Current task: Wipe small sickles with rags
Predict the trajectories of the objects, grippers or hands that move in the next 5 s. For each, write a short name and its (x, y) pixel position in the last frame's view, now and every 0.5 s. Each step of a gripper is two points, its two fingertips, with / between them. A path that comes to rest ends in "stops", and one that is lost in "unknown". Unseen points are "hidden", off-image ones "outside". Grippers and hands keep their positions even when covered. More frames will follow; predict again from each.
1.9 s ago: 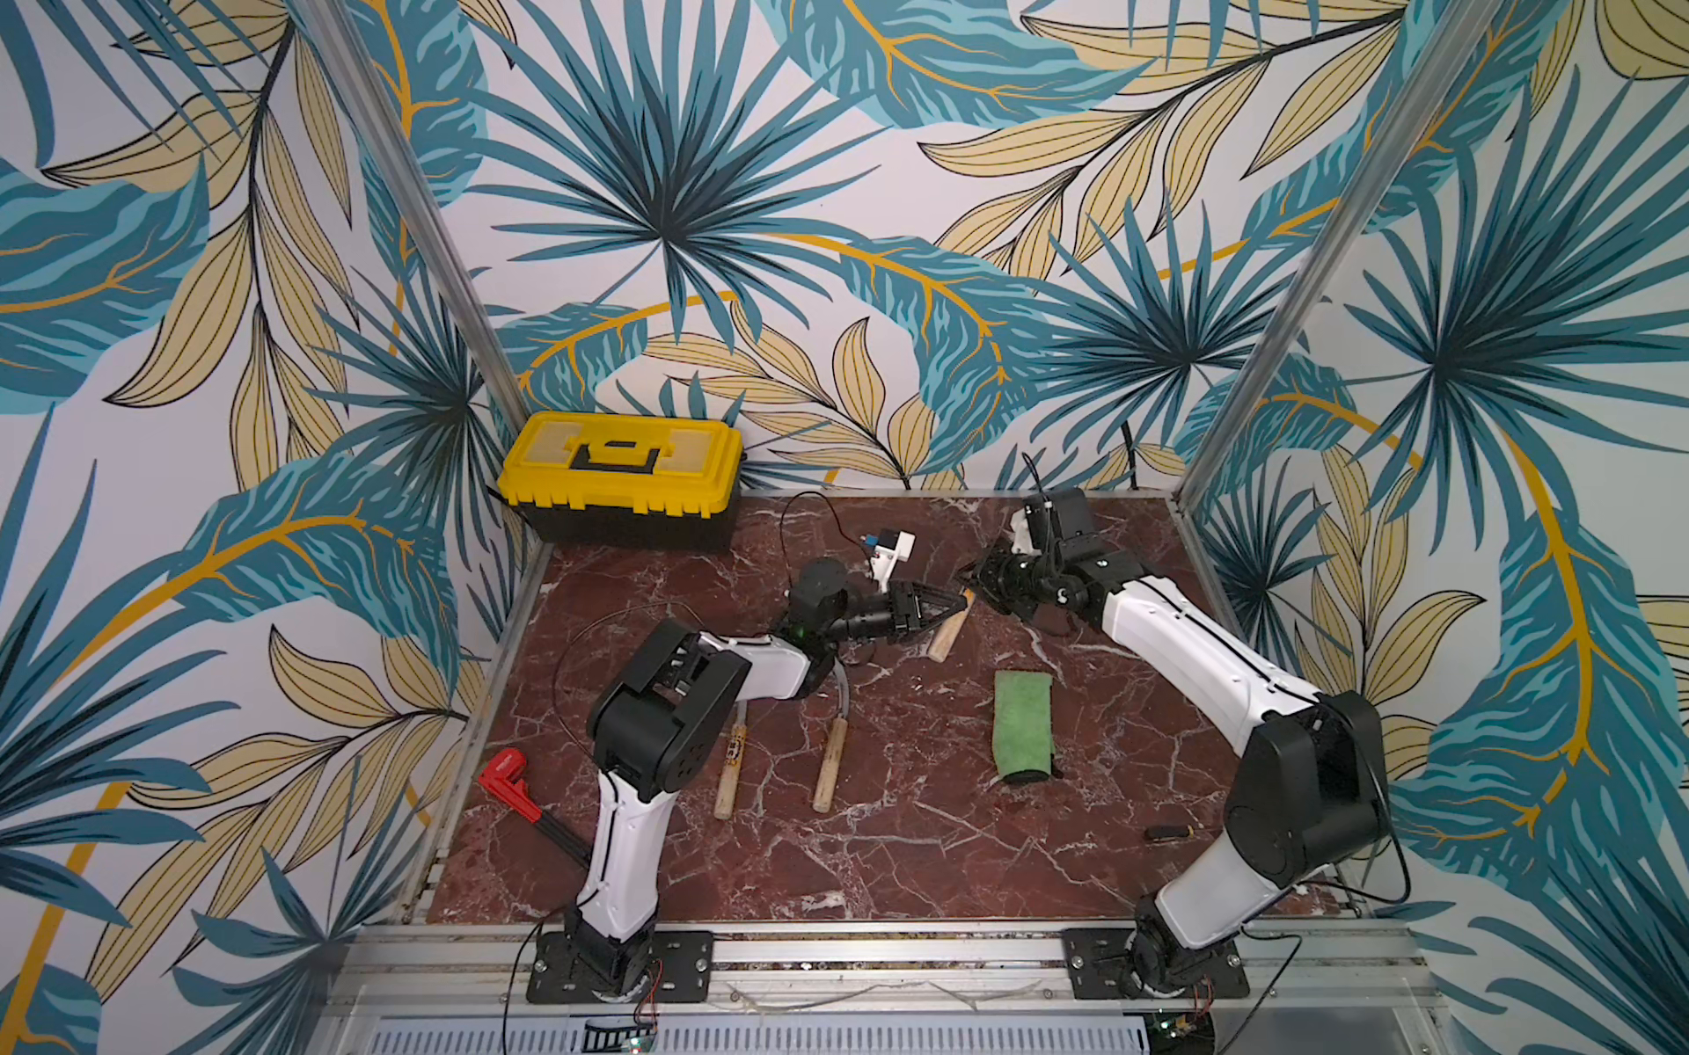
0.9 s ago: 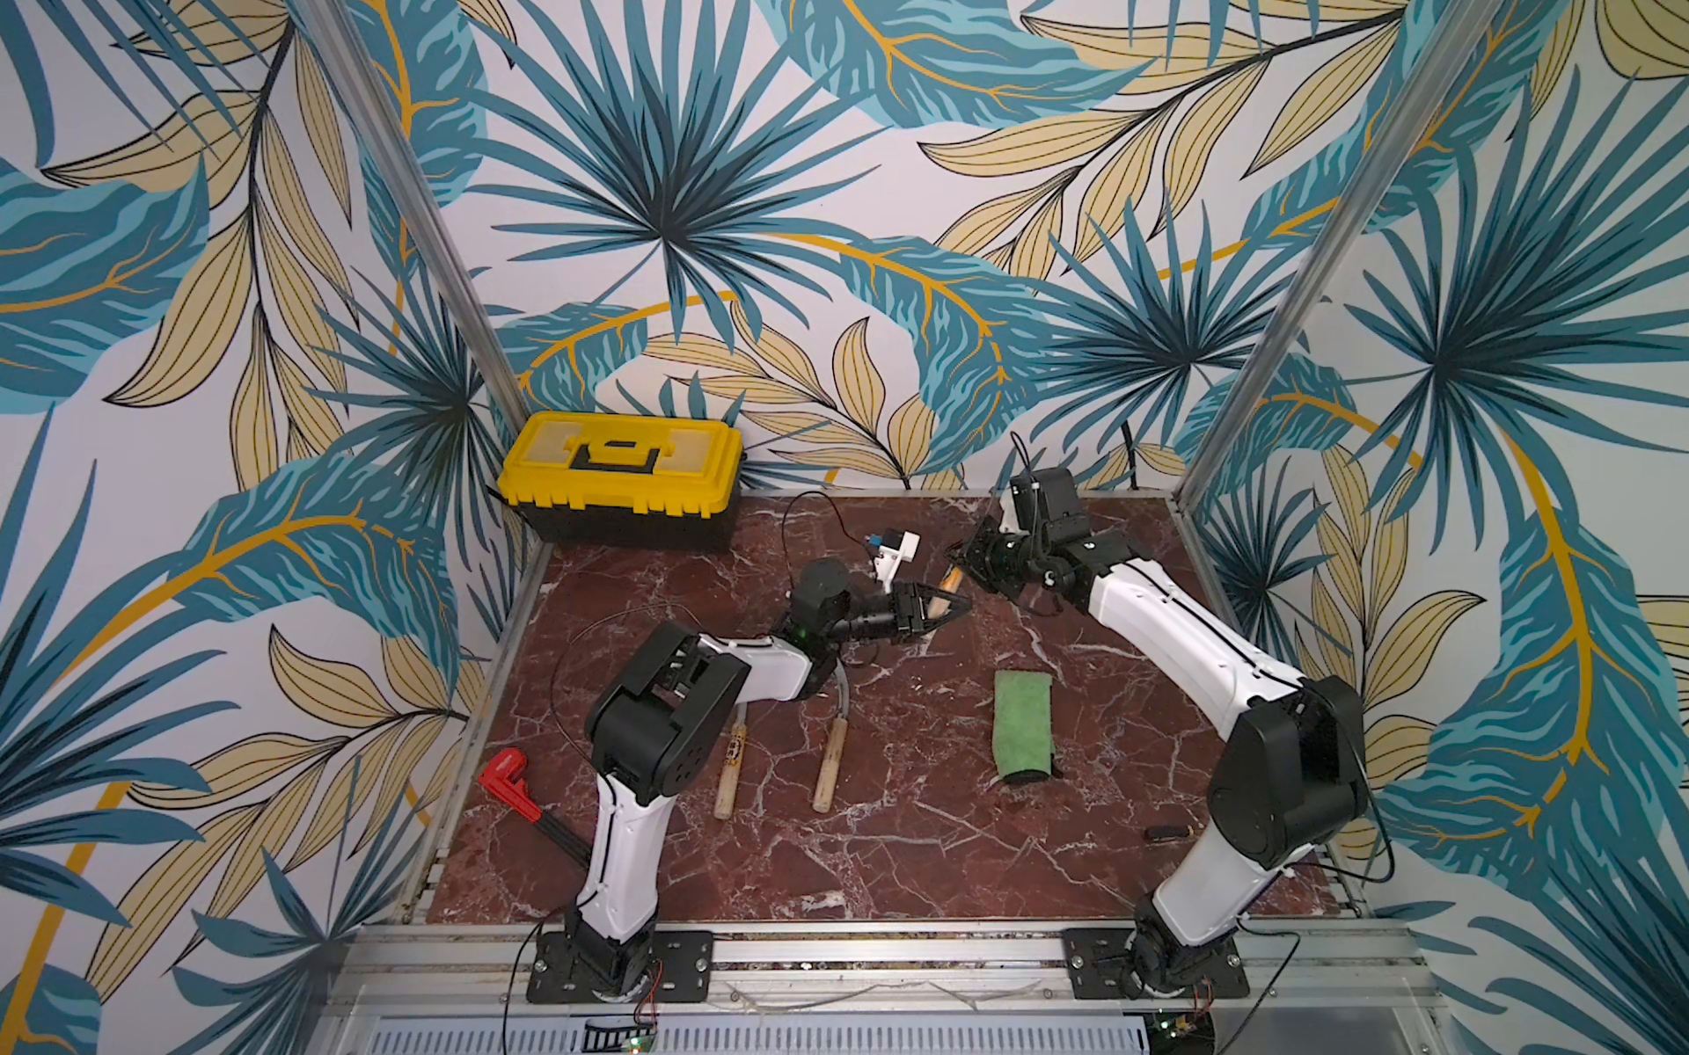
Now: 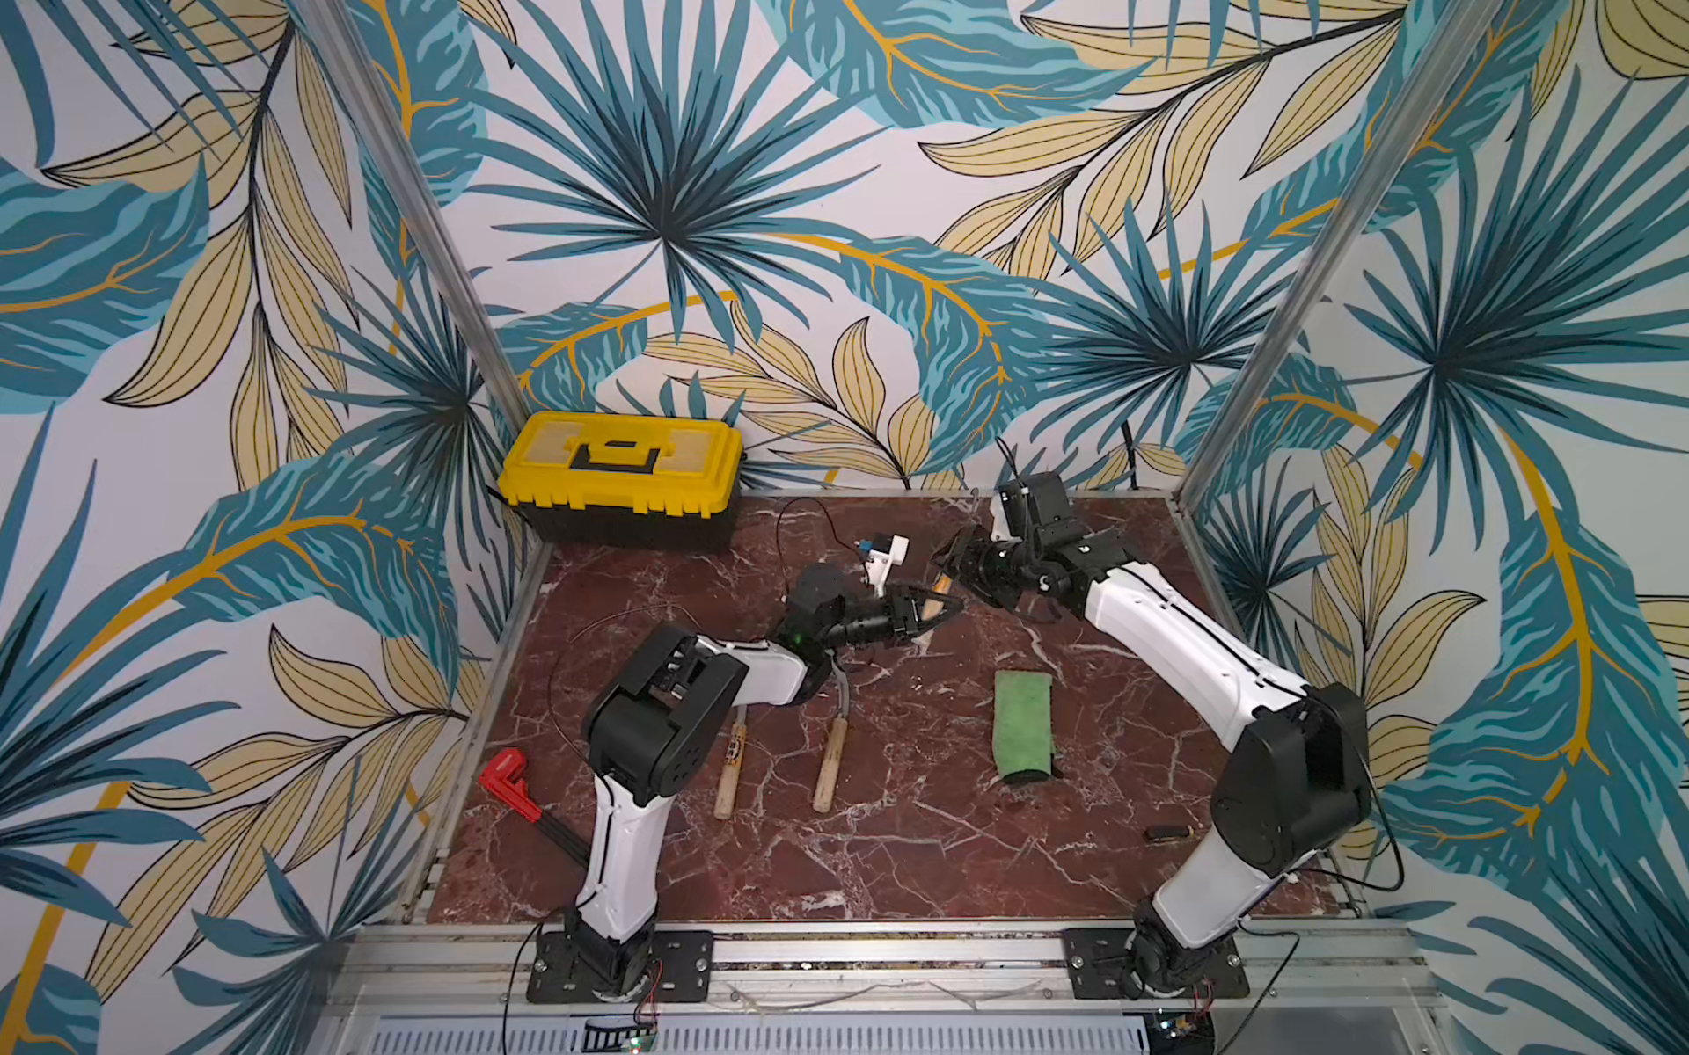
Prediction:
small sickle with yellow-labelled wooden handle: (940, 578) (908, 578) (904, 581) (901, 586) (909, 593) (925, 609) (935, 623) (939, 623) (944, 624) (928, 629) (922, 632)
green rag: (1024, 725) (1024, 725) (1024, 729) (1021, 727) (1009, 664) (997, 605) (988, 590) (984, 604) stops
robot's left gripper: (956, 607)/(960, 603) (927, 608)/(930, 603) (925, 603)/(928, 599) (920, 615)/(923, 610) (926, 619)/(929, 615) (944, 653)/(946, 649) (950, 660)/(953, 657) (956, 657)/(959, 654) (963, 653)/(965, 650) (941, 669)/(944, 665) (933, 673)/(937, 668)
robot's right gripper: (935, 558)/(961, 577) (983, 622)/(1027, 637) (999, 714)/(1048, 729) (1009, 728)/(1035, 737) (1006, 673)/(1016, 676) (981, 595)/(990, 596) (979, 584)/(988, 584) (960, 599)/(969, 596) (978, 606)/(987, 603) stops

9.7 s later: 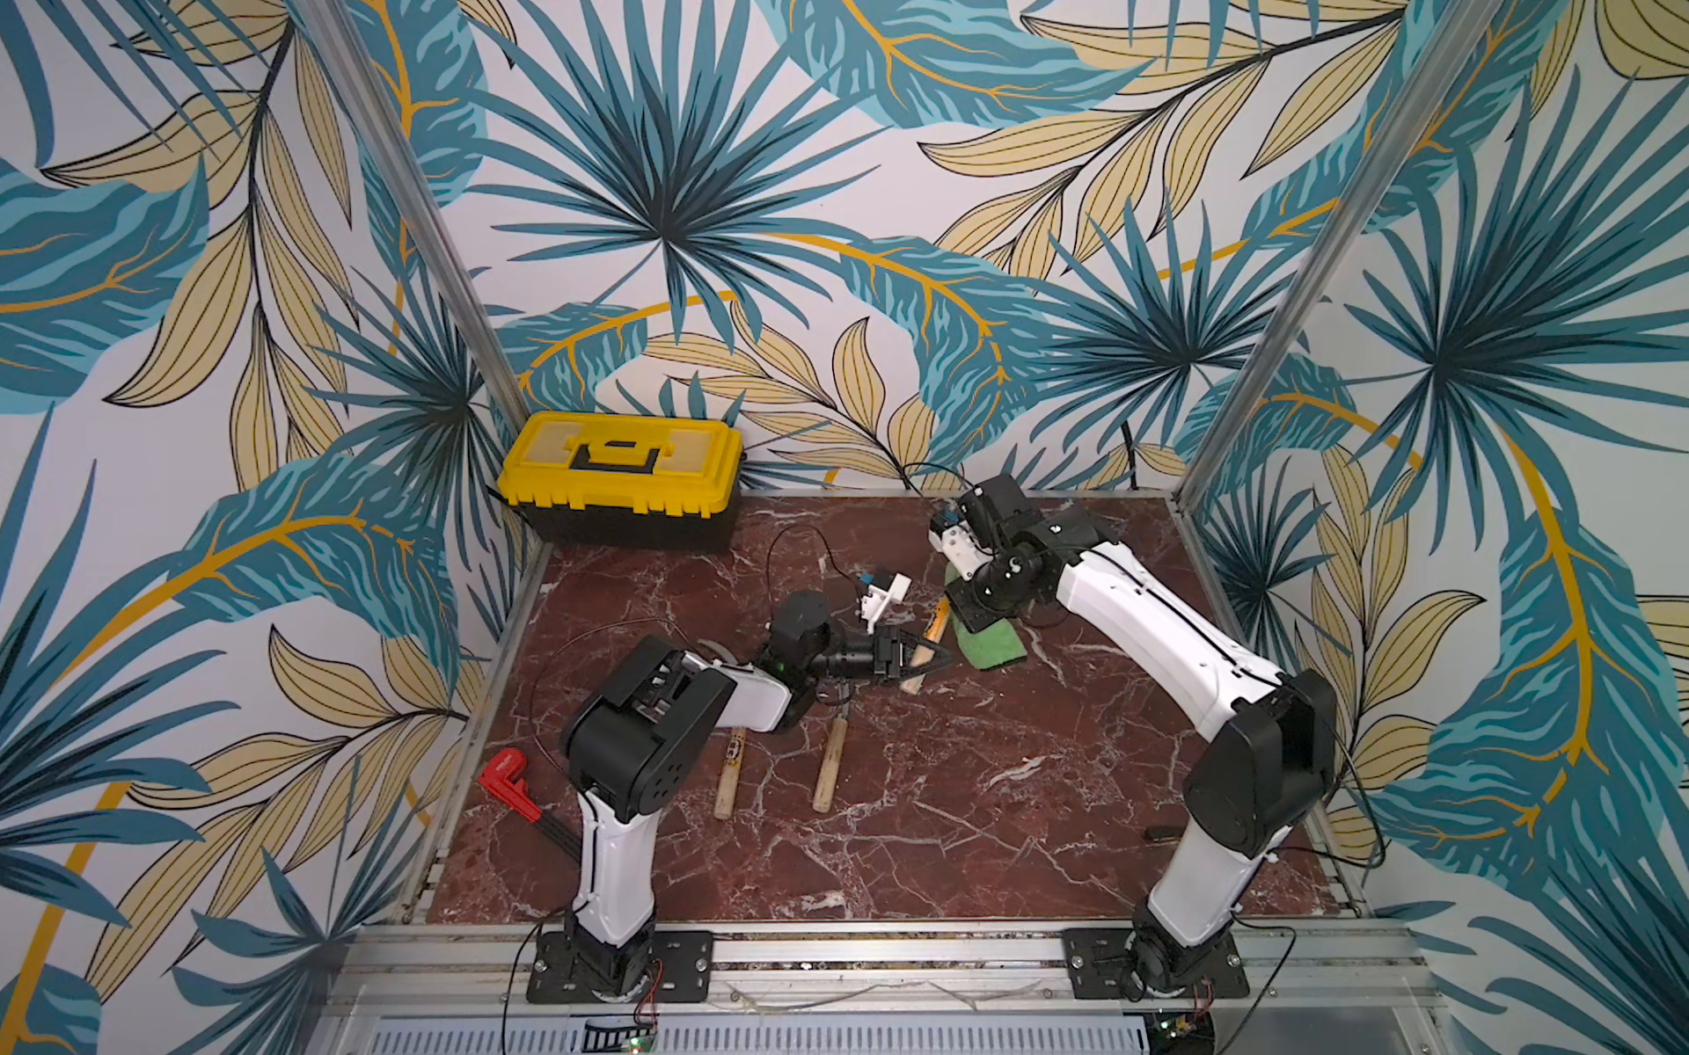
small sickle with yellow-labelled wooden handle: (934, 622) (926, 612) (926, 615) (926, 629) (923, 650) (922, 658) (925, 661) (924, 656) (927, 640) (928, 621) (923, 597)
green rag: (982, 617) (1011, 649) (976, 634) (969, 616) (973, 599) (971, 590) (976, 594) (977, 600) (980, 617) (990, 642) (1016, 670)
robot's left gripper: (949, 660)/(952, 657) (937, 651)/(943, 648) (936, 652)/(944, 652) (928, 672)/(936, 672) (921, 698)/(931, 699) (916, 715)/(926, 719) (916, 715)/(926, 720) (910, 706)/(920, 710) (919, 692)/(928, 697) (929, 667)/(937, 671) (915, 646)/(925, 647)
robot's right gripper: (958, 612)/(966, 607) (994, 641)/(1003, 636) (958, 630)/(967, 626) (956, 611)/(965, 609) (961, 598)/(969, 596) (957, 574)/(965, 572) (969, 592)/(978, 590) (959, 596)/(966, 595) (961, 605)/(968, 603) (954, 638)/(961, 635) (1008, 673)/(1017, 670)

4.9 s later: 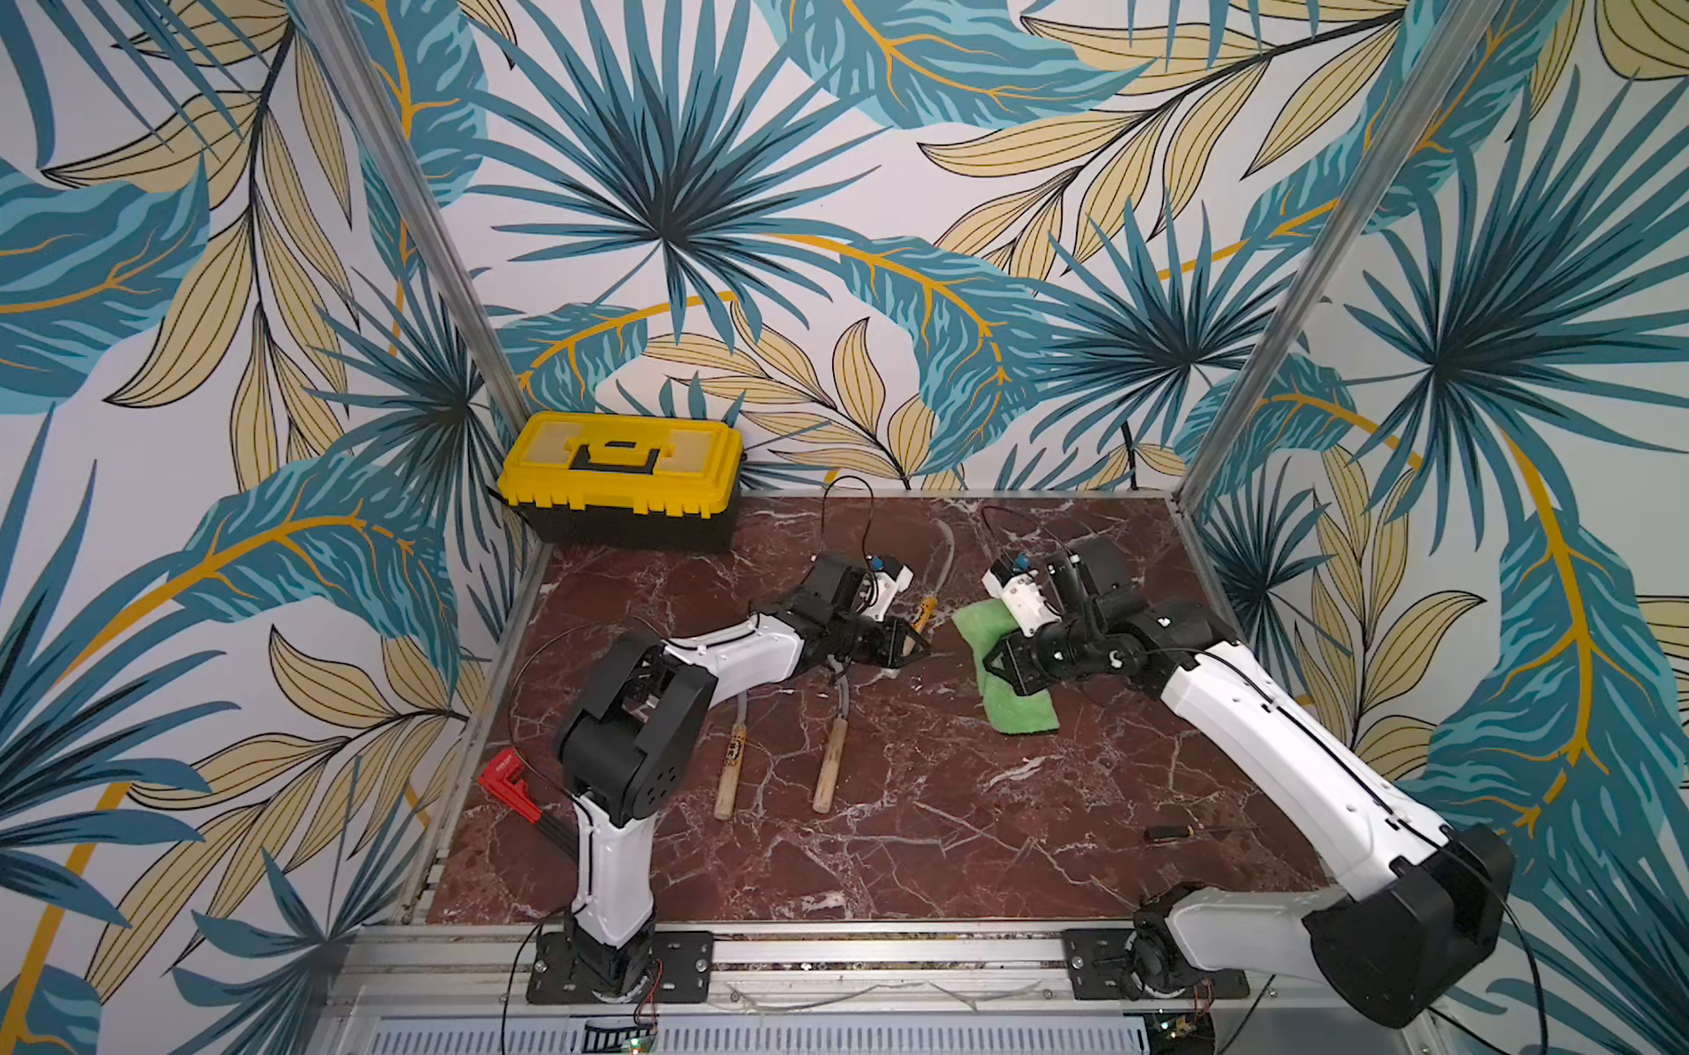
small sickle with yellow-labelled wooden handle: (926, 604) (916, 578) (911, 575) (907, 573) (900, 575) stops
green rag: (1005, 667) (1045, 678) (1040, 675) (1037, 689) (1034, 691) (1032, 691) stops
robot's left gripper: (921, 649)/(931, 650) (908, 626)/(920, 628) (902, 629)/(914, 630) (902, 611)/(914, 612) (894, 614)/(905, 615) (890, 611)/(902, 611) (886, 609)/(901, 610) (877, 591)/(894, 592) (837, 700)/(858, 706) (819, 790)/(844, 797) (817, 796)/(843, 803)
robot's right gripper: (986, 664)/(995, 661) (1031, 671)/(1041, 671) (1027, 669)/(1037, 669) (1026, 681)/(1035, 682) (1023, 684)/(1032, 685) (1020, 685)/(1029, 686) (1019, 686)/(1029, 687) (1017, 686)/(1026, 687) (1015, 691)/(1024, 693) stops

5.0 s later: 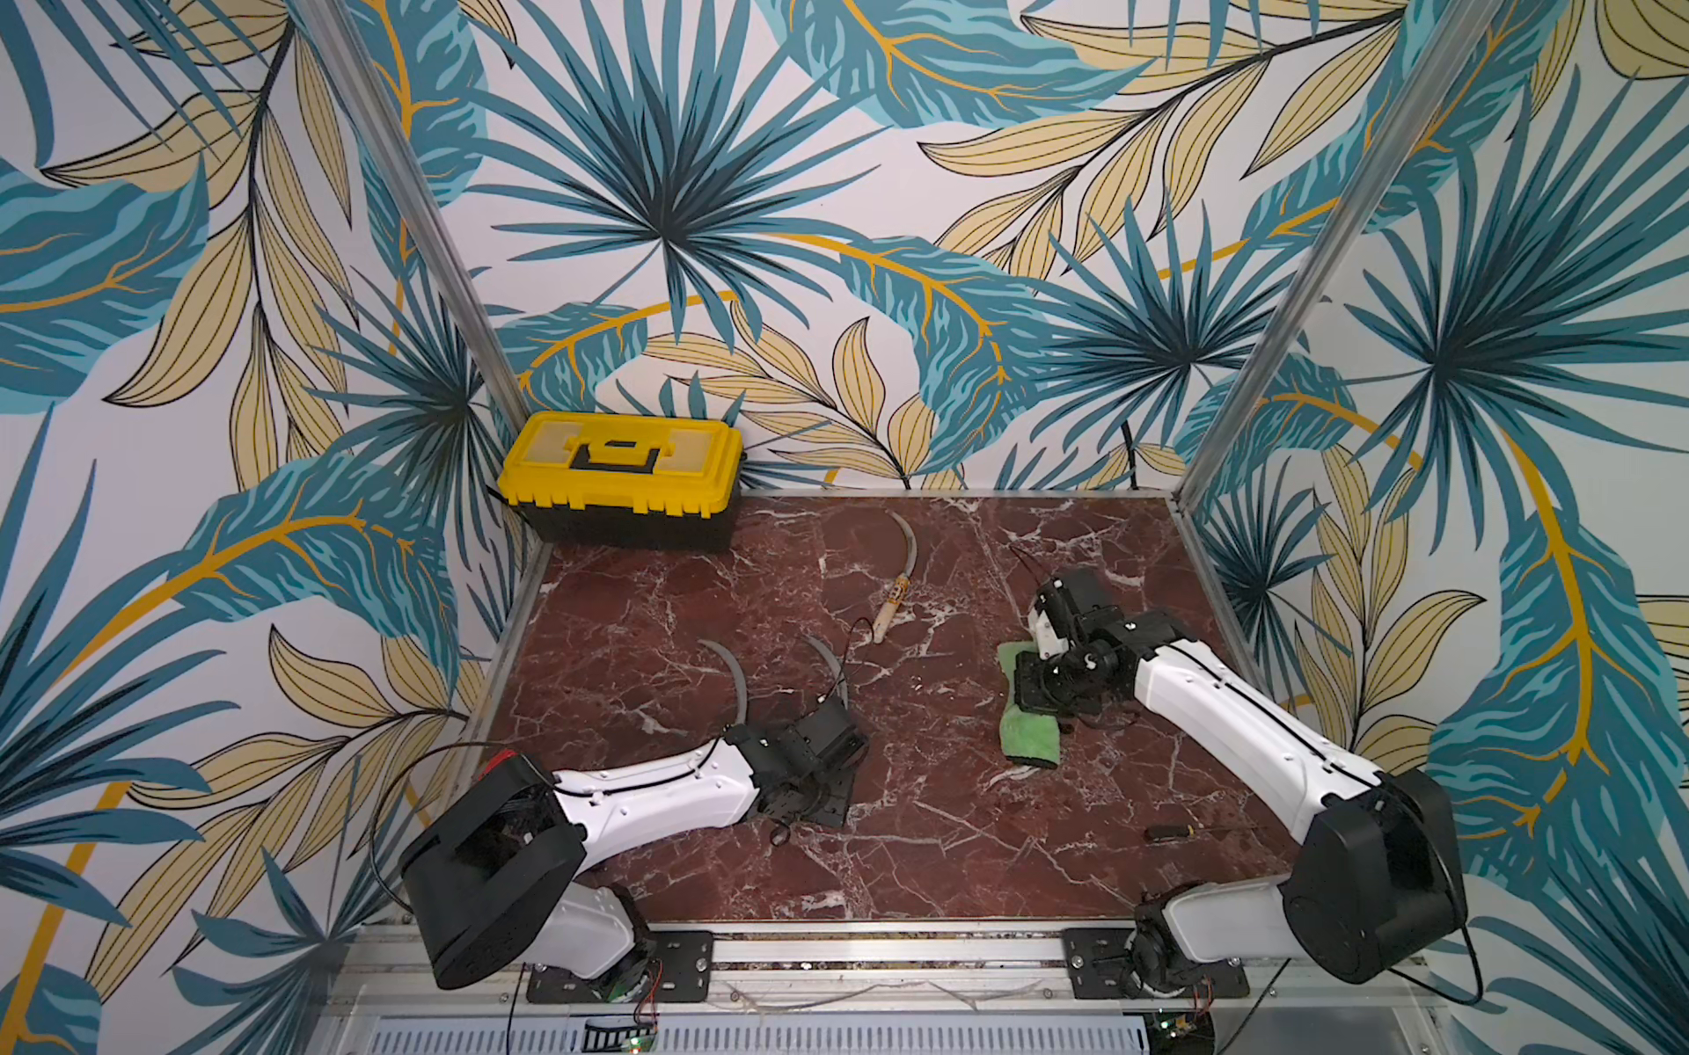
small sickle with plain wooden handle: (831, 731) (831, 731) (841, 725) (924, 707) (1007, 711) (1035, 704) (1042, 707) (1042, 707) (1040, 709) (1033, 716) (1028, 719)
green rag: (1029, 704) (1029, 704) (1031, 704) (1053, 704) (1081, 711) (1090, 717) (1090, 728) (1090, 730) (1088, 728) (1070, 730) (1039, 736)
robot's left gripper: (817, 797)/(843, 803) (819, 800)/(841, 805) (825, 796)/(839, 800) (864, 763)/(877, 771) (944, 771)/(953, 783) (962, 747)/(970, 759) stops
robot's right gripper: (1018, 700)/(1027, 701) (1017, 700)/(1027, 702) (1019, 700)/(1028, 702) (1038, 698)/(1048, 699) (1081, 707)/(1091, 709) (1083, 712)/(1094, 714) (1084, 721)/(1095, 724) (1085, 721)/(1096, 723) (1081, 722)/(1092, 724) (1066, 724)/(1076, 726) (1017, 729)/(1026, 730)

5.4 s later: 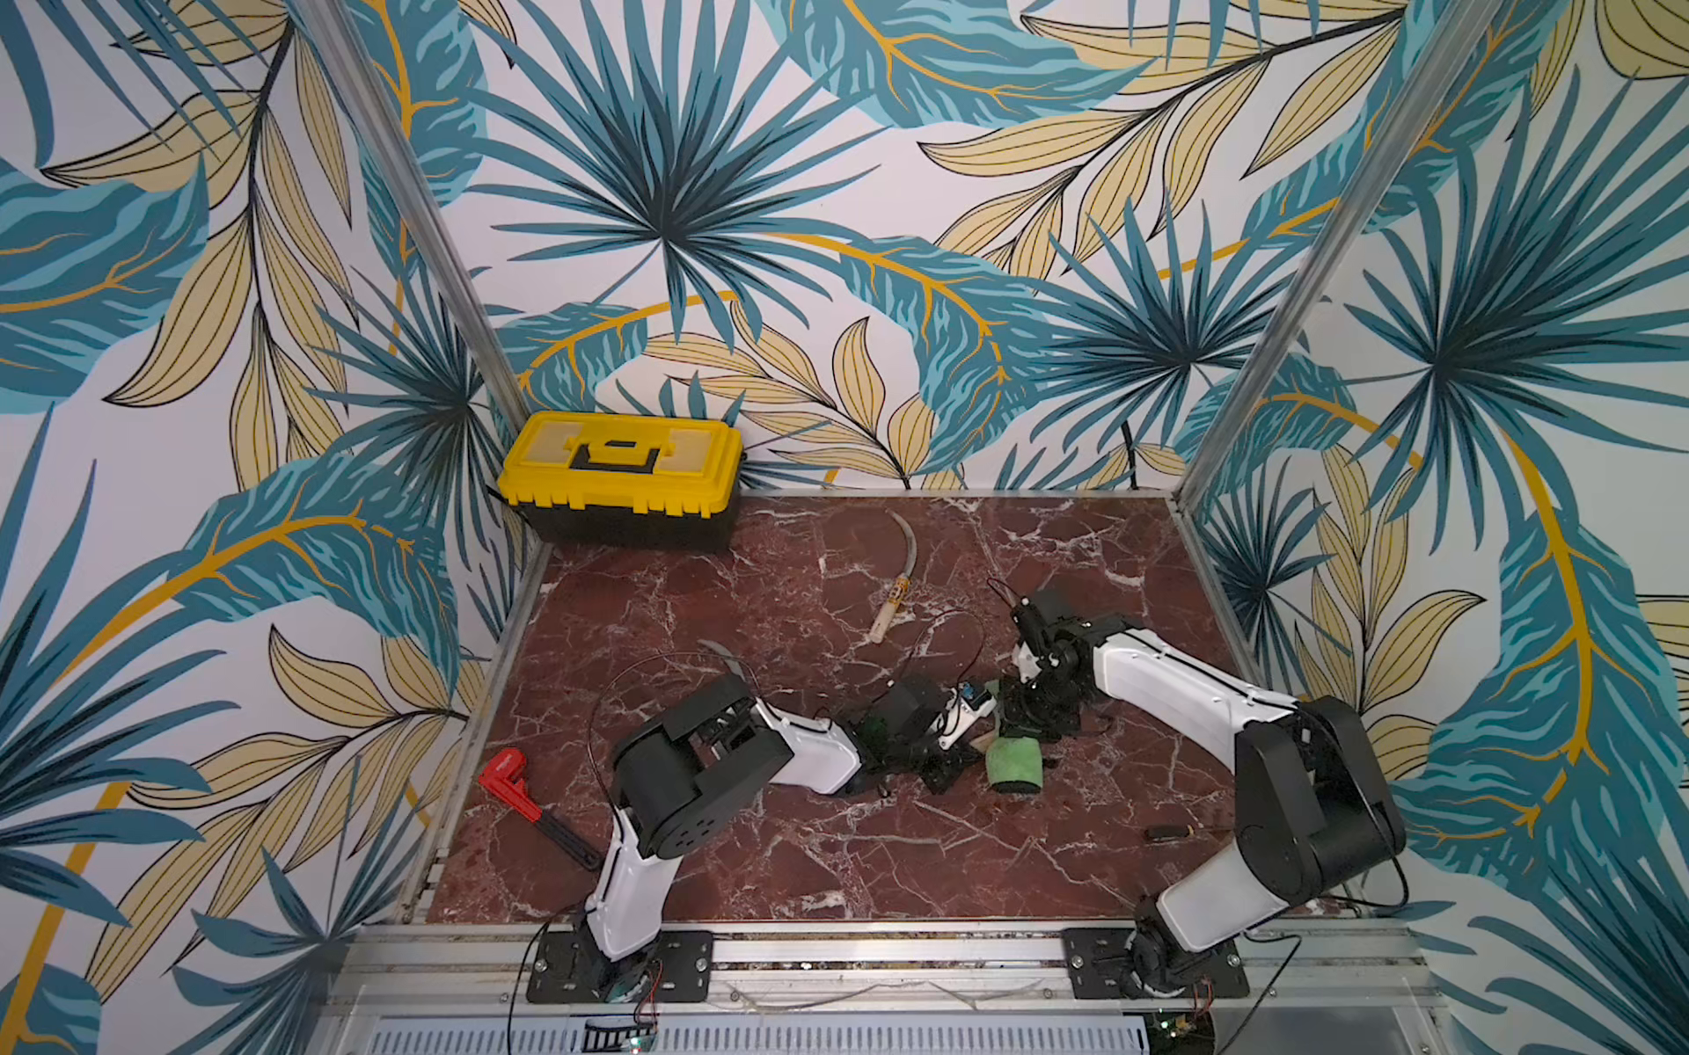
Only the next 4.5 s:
robot's right gripper: (1002, 735)/(1016, 738) (1005, 722)/(1050, 732) (1021, 730)/(1066, 739) (1033, 722)/(1097, 736) (1015, 728)/(1070, 743) (1016, 733)/(1029, 737) (1011, 729)/(1019, 731) (1033, 720)/(1042, 722) (1020, 707)/(1029, 709) (998, 722)/(1006, 723)

